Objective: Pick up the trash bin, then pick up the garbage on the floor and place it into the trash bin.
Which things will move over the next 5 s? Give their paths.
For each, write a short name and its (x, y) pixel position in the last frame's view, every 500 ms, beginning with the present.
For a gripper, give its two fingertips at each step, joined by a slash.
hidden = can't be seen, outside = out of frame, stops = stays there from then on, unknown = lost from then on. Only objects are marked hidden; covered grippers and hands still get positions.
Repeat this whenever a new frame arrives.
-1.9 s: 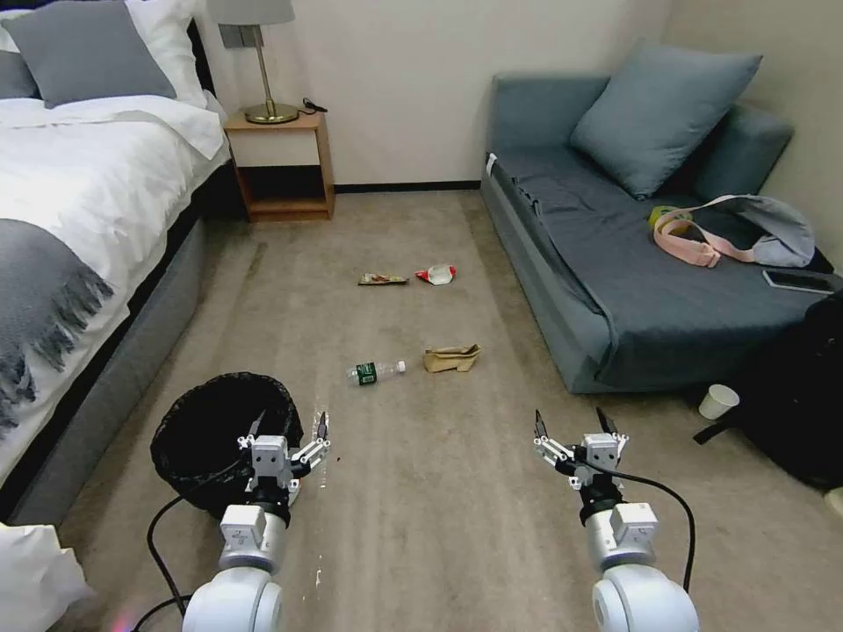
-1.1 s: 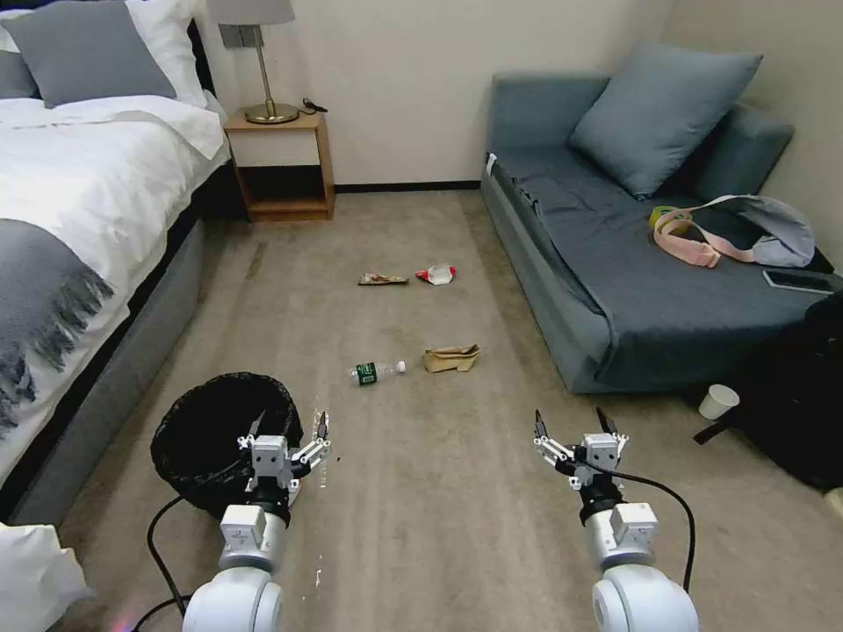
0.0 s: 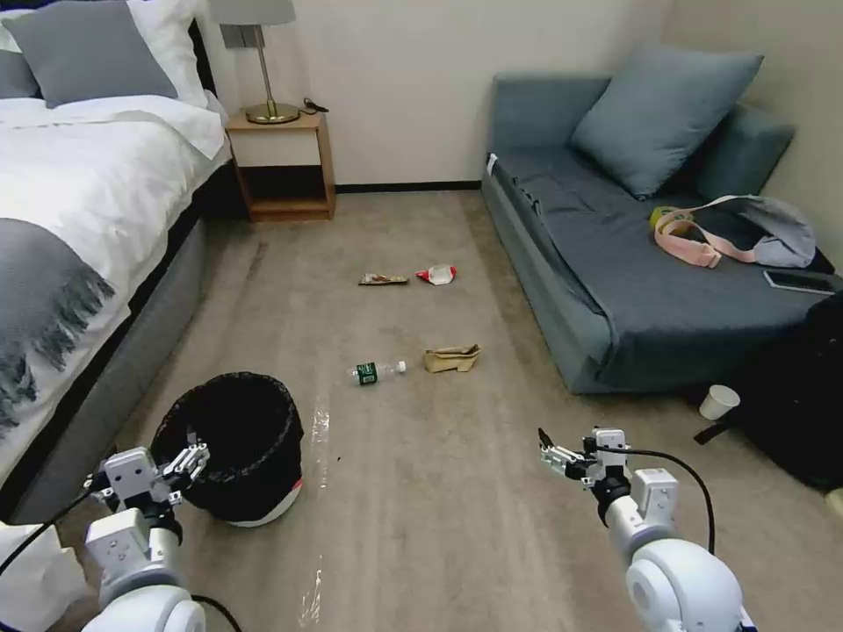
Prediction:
black-lined trash bin: (229, 448) (229, 448) (229, 448) (229, 448) (229, 448) (229, 449) (227, 455) (221, 457) (205, 454) (182, 444) (160, 435)
robot's left gripper: (115, 456)/(192, 431) (87, 435)/(166, 407) (94, 437)/(167, 411) (95, 433)/(165, 409) (123, 441)/(184, 421) (165, 440)/(218, 425) (169, 461)/(203, 452) (147, 475)/(159, 471) (135, 460)/(137, 459) (98, 424)/(100, 423) (73, 427)/(75, 427)
robot's right gripper: (598, 431)/(542, 433) (618, 401)/(563, 409) (644, 360)/(592, 367) (633, 365)/(585, 368) (632, 382)/(583, 381) (631, 400)/(583, 397) (628, 401)/(578, 398) (607, 406)/(559, 402) (597, 412)/(550, 408) (575, 421)/(528, 420) (554, 426)/(508, 426)

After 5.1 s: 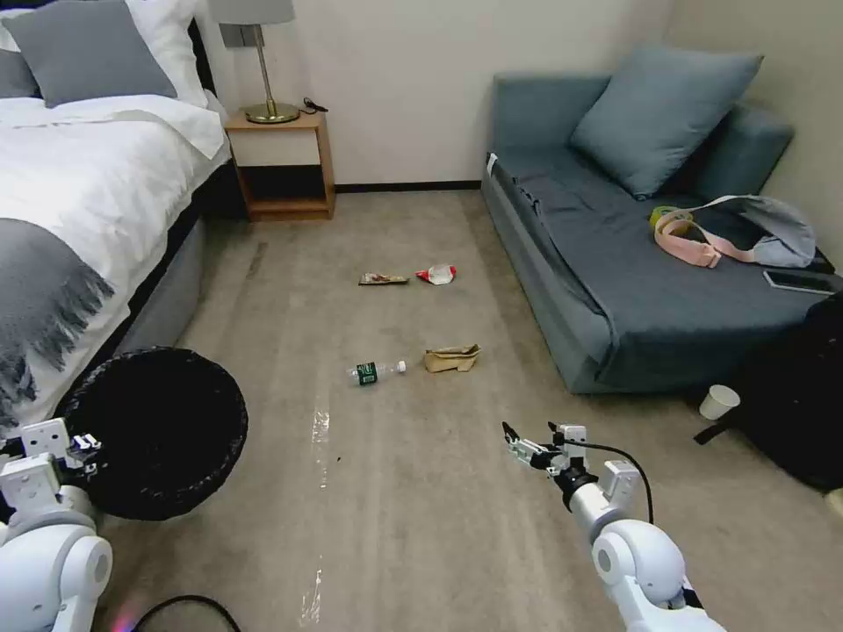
plastic bottle with green label: (375, 373) (374, 382) (372, 398) (369, 422) (366, 456) (363, 497) (358, 538) (356, 548) (356, 552) stops
crumpled brown paper bag: (450, 358) (451, 367) (452, 383) (454, 405) (456, 435) (459, 474) (462, 511) (463, 520) stops
gold snack wrapper: (383, 279) (382, 285) (380, 295) (379, 308) (376, 325) (375, 346) (373, 367) (373, 372) stops
crushed red and white paper cup: (437, 274) (437, 280) (437, 289) (438, 302) (439, 320) (440, 340) (441, 359) (442, 364) stops
robot's left gripper: (72, 429)/(74, 428) (90, 431)/(92, 430) (93, 429)/(95, 428) (89, 429)/(91, 428) (90, 428)/(92, 427) (89, 428)/(91, 427) (80, 431)/(82, 430) (61, 433)/(63, 433) (70, 437)/(72, 437) (65, 431)/(68, 430) (74, 435)/(76, 435)
robot's right gripper: (551, 427)/(505, 426) (543, 429)/(499, 428) (542, 431)/(498, 431) (533, 436)/(490, 437) (526, 441)/(482, 442) (518, 446)/(475, 449) (502, 455)/(459, 463) (452, 452)/(415, 477) (396, 491)/(371, 534) (365, 521)/(351, 572) (363, 541)/(351, 594)

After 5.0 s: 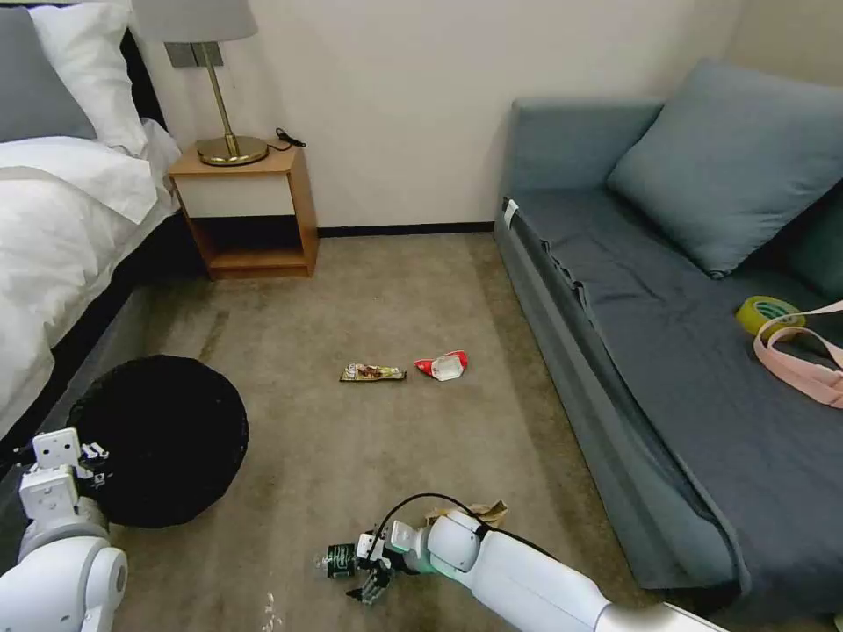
black-lined trash bin: (157, 441) (159, 444) (159, 444) (166, 446) (188, 442) (215, 436) (217, 437) (220, 439) (221, 440) (220, 444) (219, 447)
plastic bottle with green label: (356, 557) (354, 557) (361, 517) (336, 420) (297, 382) (254, 388) (240, 415) (226, 442) (215, 464) stops
robot's left gripper: (74, 435)/(76, 435) (77, 440)/(79, 439) (78, 439)/(80, 439) (78, 442)/(81, 442) (120, 434)/(121, 434) (149, 428)/(151, 428) (163, 427)/(164, 427) (169, 430)/(171, 430) (146, 433)/(148, 432) (137, 435)/(139, 435) (147, 440)/(149, 440)
robot's right gripper: (363, 541)/(351, 594) (356, 542)/(349, 572) (357, 514)/(352, 525) (362, 400)/(356, 408) (235, 374)/(224, 382) (263, 394)/(254, 401) (266, 414)/(254, 424) (273, 411)/(237, 439) (302, 395)/(264, 431) (429, 463)/(404, 504) (482, 495)/(463, 539)

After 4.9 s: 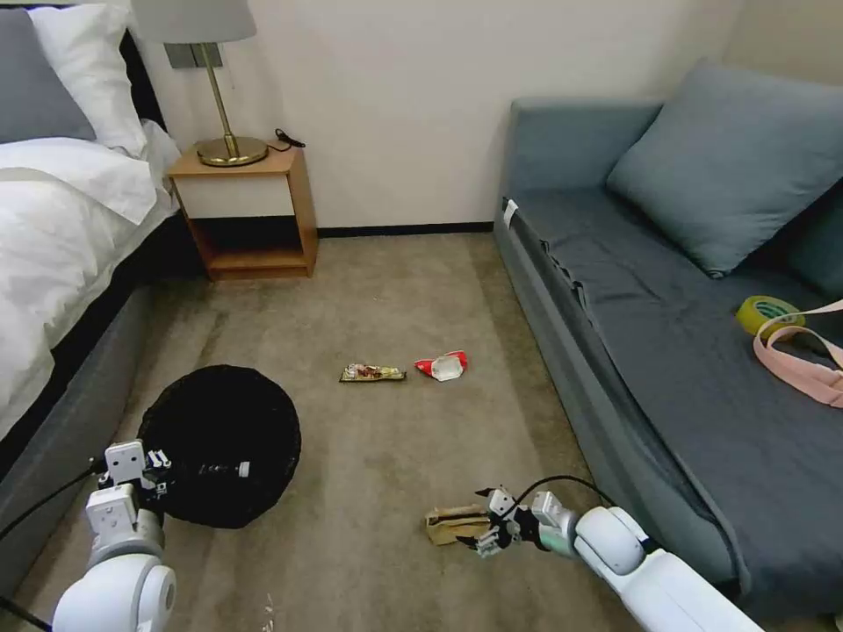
black-lined trash bin: (219, 446) (218, 448) (216, 449) (215, 449) (216, 449) (227, 448) (251, 441) (252, 439) (242, 441) (228, 444) (216, 446)
plastic bottle with green label: (213, 470) (213, 471) (211, 471) (210, 471) (210, 471) (221, 469) (245, 461) (247, 460) (239, 461) (225, 465) (214, 466)
crumpled brown paper bag: (464, 524) (464, 524) (463, 525) (460, 514) (454, 485) (400, 430) (285, 402) (245, 404) (248, 425) (240, 441) (228, 442)
robot's left gripper: (147, 439)/(148, 439) (146, 442)/(148, 442) (145, 441)/(146, 441) (141, 441)/(142, 441) (141, 443)/(142, 442) (152, 440)/(154, 439) (184, 429)/(185, 428) (183, 428)/(185, 428) (175, 430)/(176, 430) (156, 438)/(158, 437) (140, 443)/(142, 442)
robot's right gripper: (480, 494)/(460, 538) (469, 502)/(449, 544) (459, 507)/(446, 533) (451, 518)/(449, 521) (449, 494)/(449, 494) (392, 416)/(391, 416) (284, 389)/(284, 389) (235, 399)/(235, 399) (268, 398)/(248, 419) (328, 384)/(289, 417) (433, 389)/(396, 409)

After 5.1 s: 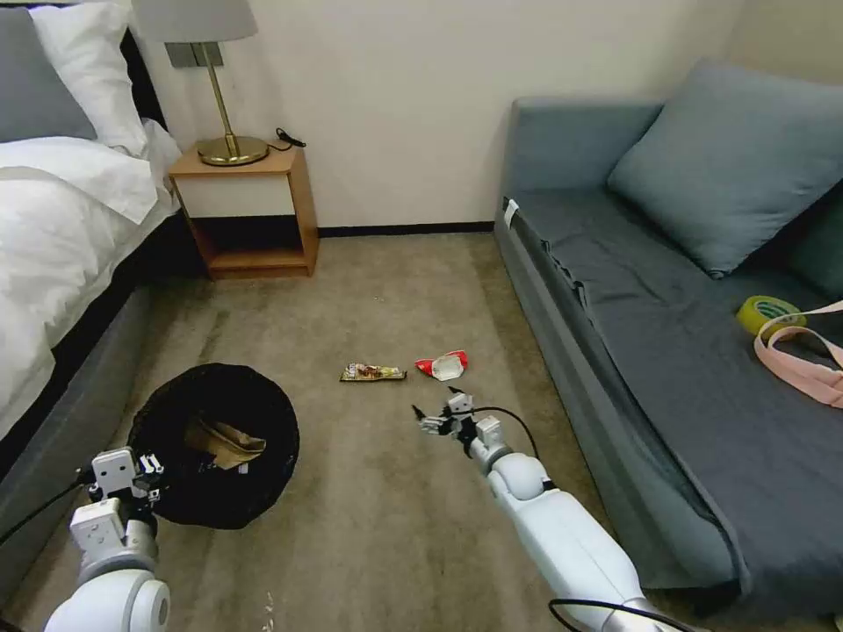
gold snack wrapper: (373, 374) (373, 374) (373, 378) (369, 411) (366, 445) (361, 493) (357, 545) (353, 586) stops
crushed red and white paper cup: (443, 366) (443, 366) (444, 370) (446, 402) (447, 433) (451, 479) (456, 529) (459, 568) stops
robot's right gripper: (452, 389)/(416, 408) (472, 402)/(436, 418) (461, 406)/(426, 423) (459, 403)/(424, 421) (438, 401)/(405, 428) (443, 411)/(411, 440) (443, 414)/(413, 444) (439, 418)/(415, 453) (379, 484)/(366, 531) (343, 545)/(333, 600) (343, 557)/(335, 612)

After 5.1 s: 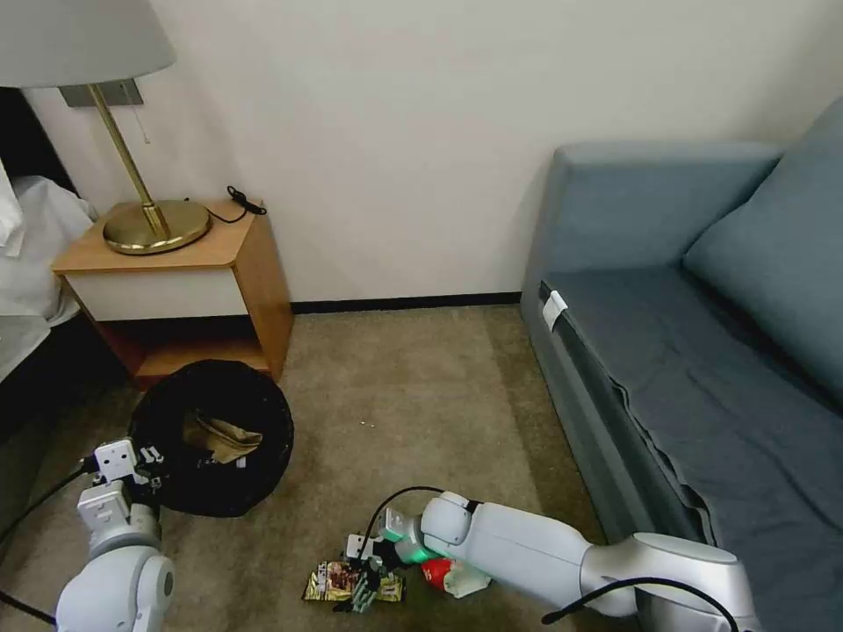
black-lined trash bin: (212, 437) (212, 437) (212, 437) (211, 438) (209, 439) (214, 437) (222, 436) (227, 437) (217, 441) (199, 445) (181, 449)
plastic bottle with green label: (211, 461) (211, 461) (211, 461) (210, 461) (209, 462) (212, 461) (221, 459) (225, 460) (215, 463) (198, 468) (181, 472)
crumpled brown paper bag: (223, 437) (223, 437) (223, 437) (222, 437) (220, 438) (225, 435) (236, 434) (241, 435) (230, 438) (212, 442) (193, 446)
gold snack wrapper: (353, 583) (353, 582) (351, 577) (349, 561) (341, 495) (327, 390) (258, 391) (230, 397) (216, 412) (195, 429) (173, 446)
robot's left gripper: (139, 437)/(141, 436) (140, 438)/(142, 438) (139, 436)/(141, 435) (139, 437)/(141, 436) (135, 439)/(137, 438) (142, 435)/(144, 435) (151, 432)/(153, 431) (159, 432)/(160, 432) (154, 437)/(156, 437) (140, 442)/(141, 441) (116, 445)/(117, 444)
robot's right gripper: (345, 555)/(337, 610) (350, 556)/(344, 606) (348, 567)/(345, 589) (347, 570)/(347, 570) (338, 504)/(338, 504) (327, 364)/(327, 364) (226, 384)/(226, 384) (236, 398)/(232, 405) (239, 401)/(218, 434) (279, 385)/(254, 430) (394, 445)/(383, 491)

